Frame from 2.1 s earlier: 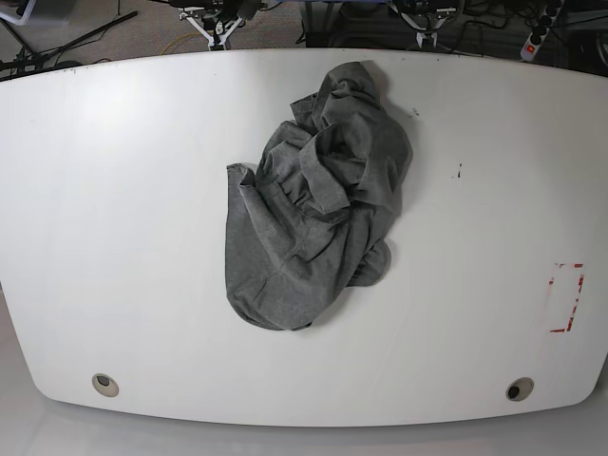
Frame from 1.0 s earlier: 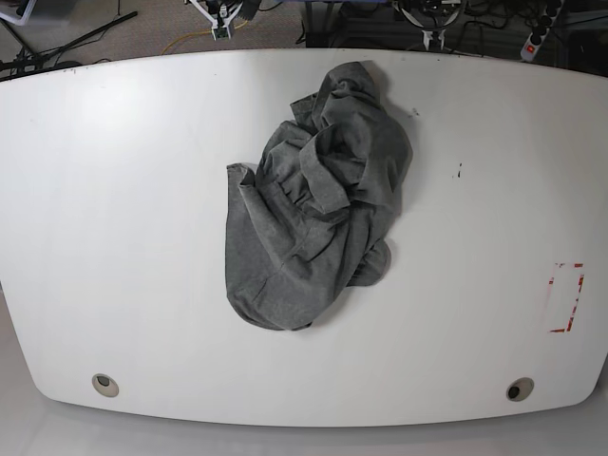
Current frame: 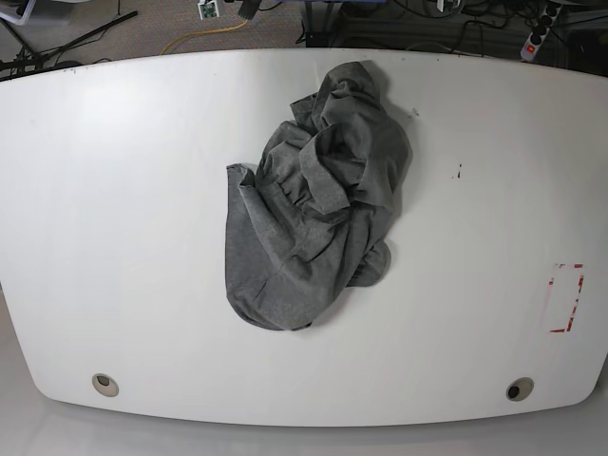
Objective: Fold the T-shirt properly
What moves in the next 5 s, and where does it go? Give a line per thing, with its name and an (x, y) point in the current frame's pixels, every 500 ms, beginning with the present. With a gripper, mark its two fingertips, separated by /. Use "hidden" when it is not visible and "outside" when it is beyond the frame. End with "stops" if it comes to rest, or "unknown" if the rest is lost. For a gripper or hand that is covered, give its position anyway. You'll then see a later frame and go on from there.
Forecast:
robot's left gripper: outside (481, 1)/outside (514, 15)/(481, 16) (522, 70)/(488, 70) (532, 105)/(487, 104) (527, 106)/(482, 104) (520, 102)/(475, 99) (519, 101)/(474, 98) (519, 101)/(474, 98) (513, 100)/(468, 97) (508, 99)/(463, 96)
robot's right gripper: outside outside (233, 5)/(223, 7) (219, 63)/(210, 63) (232, 114)/(206, 117) (237, 198)/(204, 202) (231, 260)/(200, 259) (217, 303)/(190, 297) (217, 302)/(193, 292) (249, 302)/(225, 292) (258, 302)/(233, 293)

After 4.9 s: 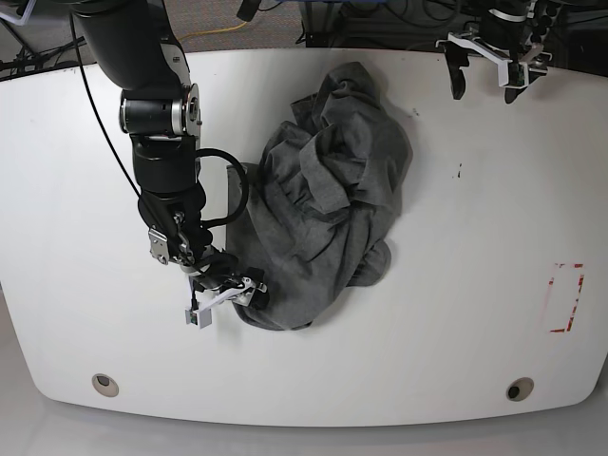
grey T-shirt: (317, 204) (317, 204) (316, 204) (314, 203) (314, 203) (313, 206) (319, 225) (347, 241) (388, 314) (393, 370) (376, 339)
robot's left gripper: (508, 99)/(463, 96) (494, 98)/(449, 92) (421, 82)/(377, 62) (385, 97)/(346, 71) (366, 100)/(330, 71) (373, 94)/(357, 82) (441, 123)/(438, 121) (532, 191)/(528, 190) (600, 272)/(596, 273) outside outside
robot's right gripper: (258, 302)/(233, 293) (249, 292)/(248, 291) (236, 295)/(234, 294) (229, 291)/(228, 291) (230, 292)/(229, 291) (227, 298)/(226, 297) (218, 326)/(217, 326) (196, 384)/(194, 384) outside outside (158, 425)/(157, 425)

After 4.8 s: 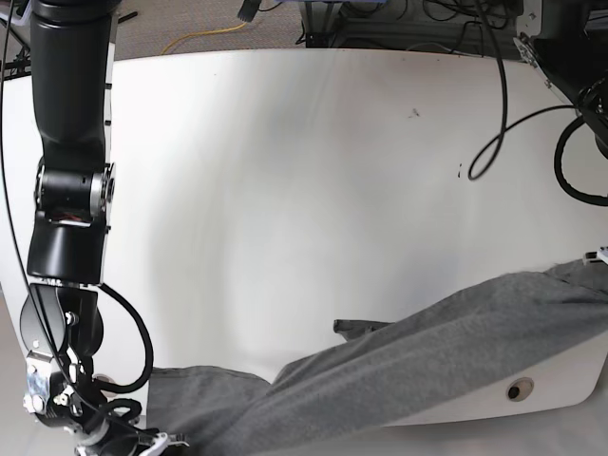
grey T-shirt: (385, 372) (363, 288) (350, 236) (346, 207) (345, 200) (345, 198) (346, 195) (348, 196) (352, 203) stops
robot's left gripper: outside (596, 227)/(591, 226) (574, 155)/(571, 154) (571, 129)/(567, 127) (570, 129)/(566, 127) (561, 123)/(557, 121) (559, 130)/(556, 128) (572, 158)/(568, 156) (600, 206)/(577, 195) outside/(595, 194) outside/(581, 138)
robot's right gripper: outside (160, 342)/(158, 342) (146, 226)/(145, 226) (155, 170)/(154, 170) (155, 166)/(153, 166) (155, 165)/(154, 165) (159, 146)/(158, 146) (168, 135)/(167, 135) (173, 148)/(172, 148) (174, 148)/(173, 148) (186, 146)/(185, 146)

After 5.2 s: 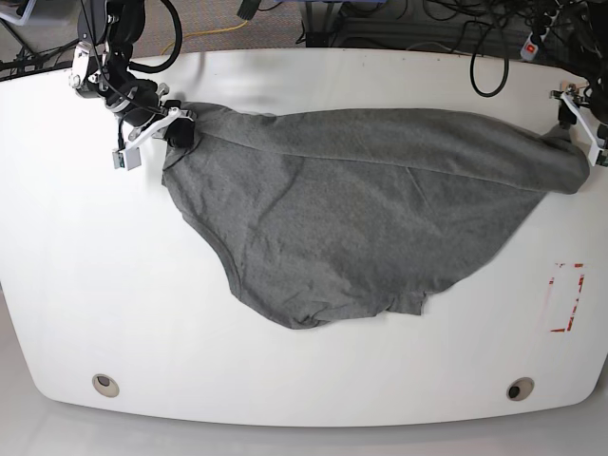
grey T-shirt: (356, 201) (356, 201) (356, 201) (356, 202) (364, 212) (372, 261) (371, 340) (367, 345) (369, 278) (366, 221) (362, 208)
robot's left gripper: (595, 141)/(564, 132) (572, 137)/(542, 128) (580, 148)/(550, 140) (559, 153)/(546, 149) (598, 184)/(596, 184) outside outside outside outside outside outside
robot's right gripper: (186, 146)/(185, 146) (186, 146)/(185, 146) (185, 147)/(184, 147) (187, 153)/(186, 153) (170, 208)/(169, 208) (136, 305)/(135, 305) (115, 407)/(114, 407) (94, 444)/(93, 444) (119, 327)/(118, 327) (151, 227)/(150, 227) (153, 185)/(152, 185)

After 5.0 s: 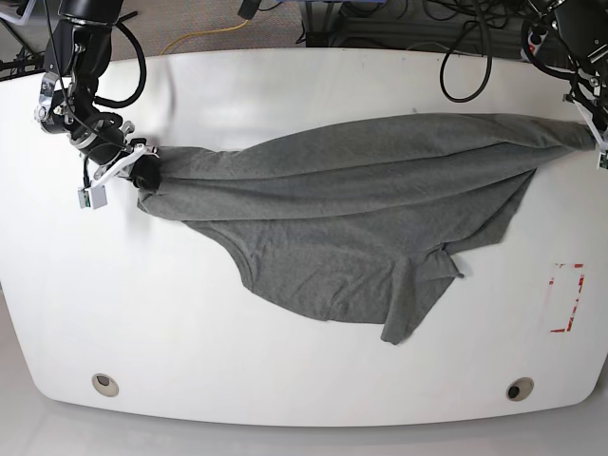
grey T-shirt: (362, 208) (364, 185) stops
robot's left gripper: outside outside/(602, 117) outside/(596, 126) outside/(599, 125) outside/(606, 121) outside/(605, 122) outside outside outside/(597, 130) outside/(591, 137) outside/(586, 146)
robot's right gripper: (153, 185)/(152, 185) (160, 164)/(159, 163) (176, 191)/(144, 190) (223, 273)/(191, 273) (249, 293)/(217, 292) (269, 284)/(238, 286) (326, 275)/(295, 281) (316, 270)/(313, 271) stops

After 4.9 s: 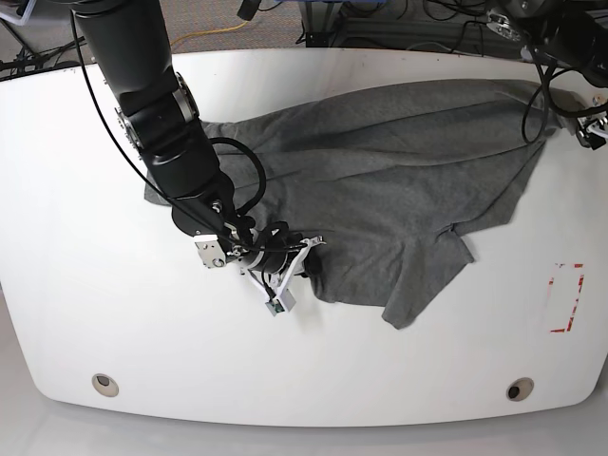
grey T-shirt: (364, 183) (364, 183) (364, 183) (352, 196) (317, 247) (280, 307) (282, 306) (286, 305) (287, 304) (287, 304) (303, 296)
robot's left gripper: outside/(589, 147) (600, 140)/(579, 150) (593, 142)/(590, 144) outside outside outside (577, 280)/(547, 282) (501, 286)/(477, 292) (479, 285)/(458, 294) (467, 286)/(461, 289) (470, 269)/(469, 269)
robot's right gripper: (315, 269)/(313, 270) (311, 270)/(309, 270) (311, 270)/(309, 271) (291, 295)/(290, 295) (234, 393)/(233, 394) (202, 452)/(201, 453) (205, 412)/(204, 412) (207, 392)/(206, 392) (209, 384)/(207, 384) (209, 383)/(207, 383) (207, 373)/(205, 373)

